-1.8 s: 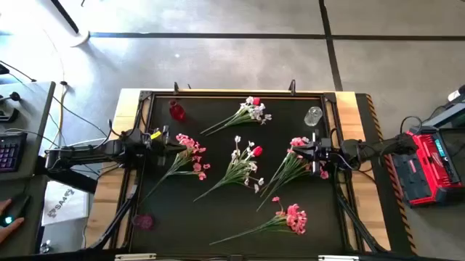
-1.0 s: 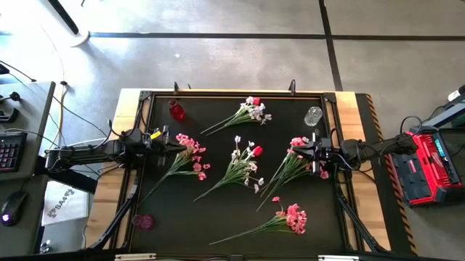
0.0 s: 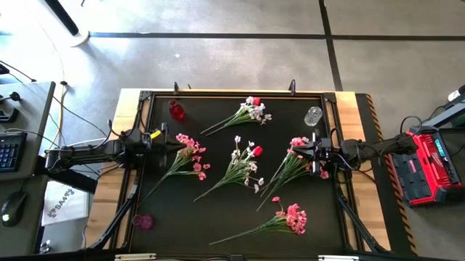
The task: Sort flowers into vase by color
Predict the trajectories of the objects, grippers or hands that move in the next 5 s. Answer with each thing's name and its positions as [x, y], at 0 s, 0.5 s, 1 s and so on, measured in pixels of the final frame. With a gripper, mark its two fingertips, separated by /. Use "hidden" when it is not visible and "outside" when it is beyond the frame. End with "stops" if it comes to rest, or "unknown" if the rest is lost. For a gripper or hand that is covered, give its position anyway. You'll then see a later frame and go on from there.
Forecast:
left gripper: [186, 145]/[186, 147] [186, 141]/[186, 143] [184, 136]/[184, 138] [185, 140]/[184, 142] [185, 143]/[185, 145] [186, 143]/[186, 145] [188, 132]/[188, 134] [207, 134]/[206, 137] [205, 143]/[199, 150] [192, 154]/[180, 158] [180, 168]/[166, 165]
right gripper: [292, 148]/[292, 150] [292, 148]/[292, 150] [292, 147]/[292, 149] [291, 147]/[291, 149] [290, 147]/[290, 149] [289, 147]/[289, 149] [286, 146]/[286, 148] [283, 146]/[283, 148] [272, 147]/[272, 149] [268, 145]/[268, 147] [267, 143]/[267, 145]

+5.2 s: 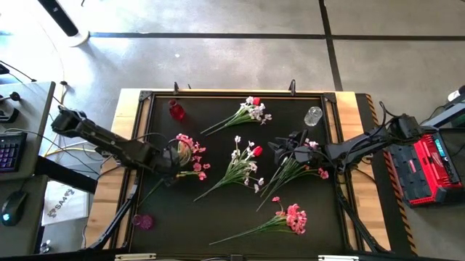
pink flower bunch: [183, 161] [182, 163] [189, 167] [193, 138] [190, 107] [178, 89] [165, 71] [162, 65] [163, 71] [159, 76] [160, 74]
left gripper: [177, 174]/[163, 168] [174, 180]/[163, 173] [172, 180]/[167, 177] [177, 152]/[174, 150] [179, 122]/[177, 120] [174, 105]/[172, 103] [169, 89]/[166, 87] [167, 84]/[165, 82] [171, 90]/[168, 88] [174, 95]/[169, 92] [177, 98]/[167, 90]
right gripper: [267, 143]/[267, 145] [267, 143]/[267, 145] [268, 143]/[268, 146] [268, 144]/[268, 147] [268, 146]/[268, 148] [270, 149]/[270, 151] [271, 152]/[271, 154] [272, 151]/[272, 154] [272, 150]/[272, 152] [272, 150]/[272, 153] [271, 154]/[271, 156]

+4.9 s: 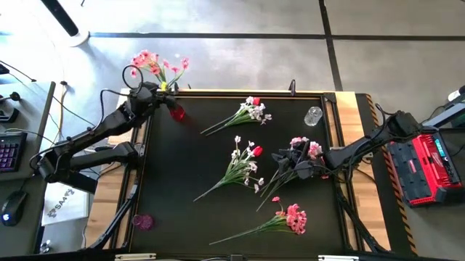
left gripper: [176, 96]/[167, 90] [179, 104]/[167, 93] [194, 126]/[186, 113] [208, 144]/[204, 129] [220, 156]/[216, 142] [227, 173]/[222, 161] [230, 171]/[225, 159] [227, 178]/[224, 165] stops
right gripper: [271, 154]/[271, 157] [272, 153]/[272, 155] [273, 148]/[273, 151] [273, 146]/[273, 148] [271, 152]/[271, 154] [271, 154]/[271, 157] [267, 167]/[268, 169] [275, 173]/[278, 178] [277, 171]/[286, 178] [279, 170]/[292, 179] [280, 171]/[293, 180]

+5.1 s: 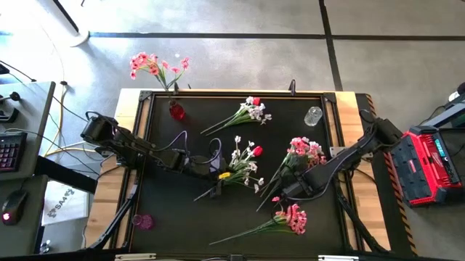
pink flower bunch: [296, 166] [294, 165] [288, 161] [278, 156] [267, 156] [258, 156] [256, 154] [263, 149] [273, 133] [276, 128] [279, 143]
left gripper: [228, 181]/[223, 167] [229, 180]/[223, 167] [231, 178]/[226, 165] [234, 176]/[230, 162] [240, 174]/[237, 160] [243, 173]/[242, 160] [242, 170]/[241, 162] [242, 165]/[240, 162] [245, 154]/[244, 151] [249, 150]/[248, 147] [249, 162]/[249, 159]
right gripper: [280, 171]/[293, 180] [283, 172]/[289, 176] [280, 166]/[282, 168] [275, 157]/[277, 159] [267, 154]/[269, 155] [261, 150]/[263, 152] [258, 148]/[261, 149] [259, 147]/[267, 148] [259, 152]/[272, 151] [259, 162]/[271, 159] [257, 163]/[270, 158]

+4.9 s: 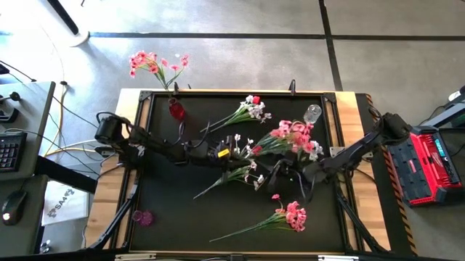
pink flower bunch: [280, 143] [274, 145] [267, 148] [254, 160] [247, 155] [245, 141] [229, 119] [206, 109] [173, 93] [159, 85] [160, 84]
left gripper: [249, 162]/[248, 159] [250, 165]/[249, 162] [251, 169]/[250, 166] [251, 166]/[250, 164] [251, 166]/[250, 163] [247, 161]/[246, 158] [233, 141]/[232, 138] [209, 126]/[209, 123] [184, 109]/[183, 106] [174, 101]/[172, 98] [174, 100]/[172, 97]
right gripper: [257, 163]/[270, 158] [257, 163]/[269, 156] [256, 164]/[268, 154] [255, 160]/[267, 150] [254, 157]/[266, 146] [255, 156]/[266, 147] [260, 153]/[268, 145] [270, 147]/[274, 144] [277, 140]/[279, 139] [278, 137]/[280, 136] [278, 137]/[280, 135]

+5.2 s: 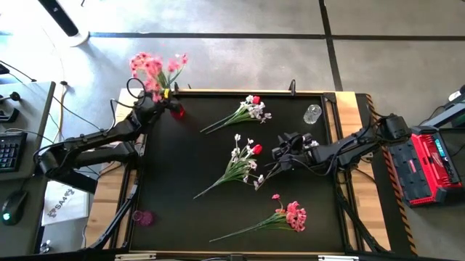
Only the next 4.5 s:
pink flower bunch: [160, 84] [164, 88] [168, 92] [170, 94] [171, 96] stops
left gripper: [174, 99]/[171, 97] [175, 107]/[169, 99] [175, 114]/[167, 101] [179, 126]/[170, 111] [184, 139]/[177, 126] [188, 153]/[183, 141] [191, 168]/[186, 157] [194, 185]/[188, 175] [205, 204]/[197, 196] [219, 219]/[211, 211]
right gripper: [278, 136]/[280, 135] [275, 144]/[278, 141] [273, 151]/[277, 147] [271, 158]/[275, 153] [269, 165]/[273, 159] [267, 171]/[272, 166] [259, 176]/[263, 169] [250, 182]/[252, 174] [255, 206]/[255, 195] [258, 226]/[257, 214]

